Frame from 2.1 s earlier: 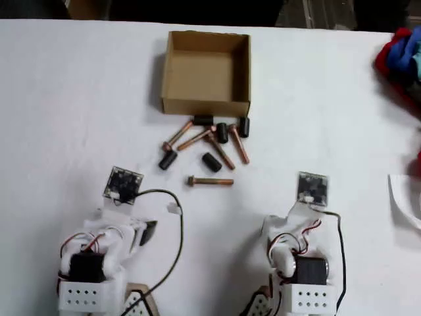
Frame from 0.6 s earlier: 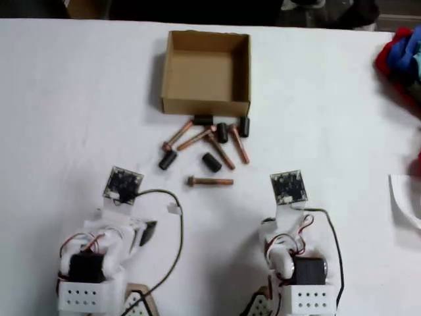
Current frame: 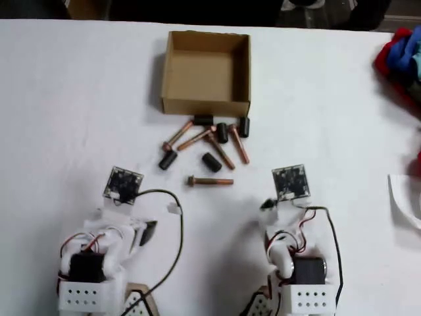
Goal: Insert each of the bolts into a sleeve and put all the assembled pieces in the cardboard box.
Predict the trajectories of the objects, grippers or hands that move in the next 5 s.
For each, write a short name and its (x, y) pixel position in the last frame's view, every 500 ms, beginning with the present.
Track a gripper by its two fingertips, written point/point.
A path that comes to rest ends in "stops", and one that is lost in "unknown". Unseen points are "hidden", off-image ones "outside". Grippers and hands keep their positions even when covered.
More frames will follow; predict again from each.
copper bolt: (239, 144) (239, 144) (239, 144) (239, 144) (239, 144) (237, 144) (235, 142) (234, 138) stops
black sleeve: (244, 127) (244, 127) (244, 127) (244, 127) (244, 127) (244, 127) (245, 127) (247, 128) (249, 132) (286, 165) hidden
left gripper: (109, 221)/(157, 222) (109, 221)/(157, 222) (109, 221)/(157, 222) (109, 221)/(157, 222) (109, 221)/(157, 222) (109, 221)/(157, 222) (109, 221)/(157, 222) (109, 221)/(157, 222) (109, 221)/(157, 222) (102, 205)/(157, 207) (86, 174)/(147, 172)
right gripper: (262, 207)/(270, 200) (301, 141)/(307, 142) (279, 138)/(290, 137) (257, 135)/(274, 133) (236, 132)/(258, 129) (235, 135)/(256, 133) (237, 133)/(255, 132) (240, 131)/(254, 130) (243, 134)/(256, 133) (282, 166)/(294, 167) (299, 205)/(312, 204)

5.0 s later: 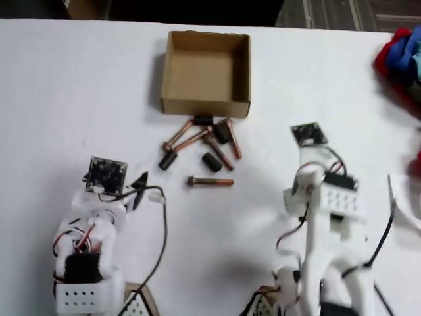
copper bolt: (210, 181) (210, 181) (210, 181) (210, 181) (210, 182) (210, 174) (211, 163) (213, 152) (208, 159) (197, 173) (189, 177)
copper bolt: (193, 140) (193, 140) (193, 140) hidden hidden hidden hidden (203, 131) hidden hidden hidden
copper bolt: (219, 152) (219, 152) (219, 152) (219, 152) (219, 152) (220, 152) (224, 147) (229, 141) stops
copper bolt: (233, 138) (233, 138) (233, 138) (233, 138) (233, 138) (233, 138) (237, 137) (241, 135) stops
black sleeve: (212, 162) (212, 162) (212, 162) hidden (212, 162) (213, 158) (215, 150) (217, 141) stops
black sleeve: (221, 133) (221, 133) (221, 133) (221, 133) (221, 133) (221, 133) (224, 131) (229, 129) stops
black sleeve: (203, 120) (203, 120) (203, 120) hidden hidden hidden hidden (208, 113) hidden hidden hidden
left gripper: (86, 174)/(147, 172) (128, 160)/(177, 176) (171, 163)/(209, 176) (181, 175)/(216, 187) (179, 186)/(212, 197) (179, 190)/(213, 187) (181, 177)/(209, 168) (183, 161)/(205, 149) (187, 162)/(204, 155) (187, 169)/(197, 170) (184, 171)/(192, 175)
right gripper: (299, 205)/(312, 204) (285, 203)/(298, 201) (283, 209)/(295, 207) (282, 213)/(294, 211) stops

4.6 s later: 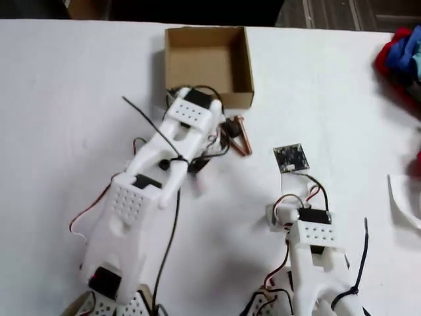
copper bolt: (195, 176) (188, 178) (180, 180) (176, 181) (175, 181) (174, 180) (173, 180) (170, 176) hidden (197, 82) (200, 82)
black sleeve: (167, 160) (164, 158) (161, 156) (159, 155) (159, 155) hidden hidden hidden hidden hidden hidden
left gripper: (187, 170)/(195, 172) (183, 172)/(191, 176) (178, 174)/(187, 179) (176, 175)/(185, 180) (175, 174)/(188, 179) (172, 173)/(189, 180) (172, 172)/(183, 177) (169, 153)/(178, 157) (178, 110)/(189, 113) (190, 81)/(205, 83) (192, 81)/(208, 84)
right gripper: (282, 213)/(294, 211) (282, 213)/(294, 211) (282, 213)/(294, 211) (282, 213)/(294, 211) (282, 213)/(294, 211) (282, 213)/(294, 211) (282, 213)/(294, 211) (274, 209)/(286, 206) (242, 177)/(255, 173) (209, 140)/(223, 134) (202, 139)/(216, 132)

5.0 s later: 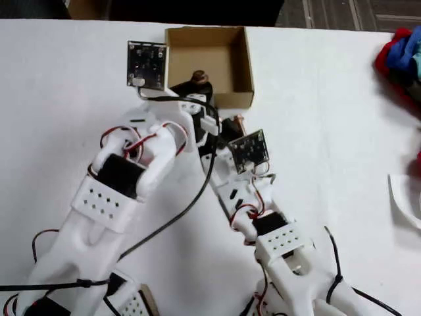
copper bolt: (200, 82) (209, 93) (219, 103) (225, 104) (229, 97) (234, 106) (239, 115) (246, 116) (243, 87) hidden hidden
left gripper: (192, 81)/(208, 84) (202, 92)/(217, 95) (211, 103)/(226, 106) (216, 104)/(230, 108) (213, 94)/(226, 98) (191, 82)/(204, 85) (169, 70)/(182, 71) (135, 64)/(147, 65) (108, 108)/(119, 107) (105, 124)/(115, 122) (106, 127)/(115, 125)
right gripper: (202, 139)/(216, 132) (210, 134)/(224, 127) (218, 129)/(232, 122) (224, 126)/(239, 120) (228, 125)/(243, 119) (230, 124)/(246, 120) (233, 124)/(249, 121) (239, 118)/(255, 117) (239, 83)/(254, 80) (234, 81)/(249, 78) (232, 84)/(249, 80)

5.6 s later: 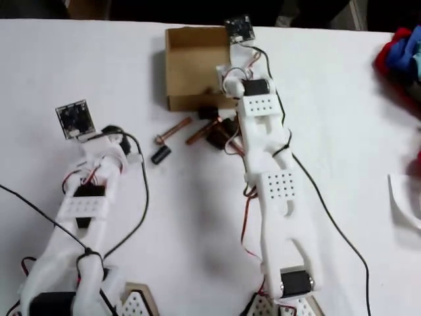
left gripper: (106, 128)/(116, 126) (106, 128)/(116, 126) (106, 128)/(116, 126) (106, 128)/(116, 126) (100, 129)/(110, 127) (55, 136)/(66, 134) (18, 142)/(28, 139) stops
right gripper: (232, 86)/(253, 82) (247, 61)/(270, 58) (258, 72)/(281, 70) (270, 83)/(292, 81) (270, 94)/(291, 93) (210, 116)/(231, 110) (158, 146)/(177, 135) (155, 159)/(173, 147) (152, 169)/(166, 158) (153, 171)/(164, 162) (169, 155)/(180, 147)

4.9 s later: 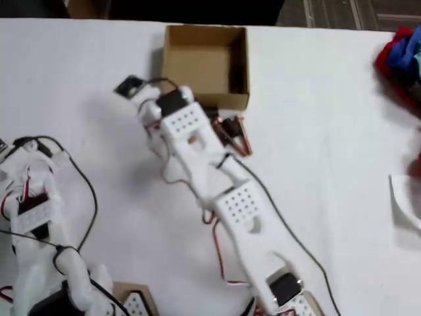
copper bolt: hidden (173, 131) (173, 131) (173, 131) (173, 131) (173, 131) (173, 131) (172, 131) (170, 134) (176, 154) (181, 175)
left gripper: (18, 141)/(28, 138) (18, 141)/(28, 138) (18, 141)/(28, 138) (18, 141)/(28, 138) (25, 140)/(35, 137) (64, 136)/(76, 134) (117, 135)/(131, 136) (154, 130)/(165, 134) (159, 138)/(167, 143) (167, 154)/(175, 159) (176, 171)/(183, 175)
right gripper: (165, 149)/(176, 141) (184, 180)/(195, 173) (190, 182)/(201, 174) (196, 184)/(207, 178) (196, 181)/(207, 175) (210, 169)/(222, 164) (257, 161)/(270, 155) (266, 164)/(278, 161) (267, 163)/(280, 160) (277, 158)/(290, 156) (287, 154)/(300, 152)

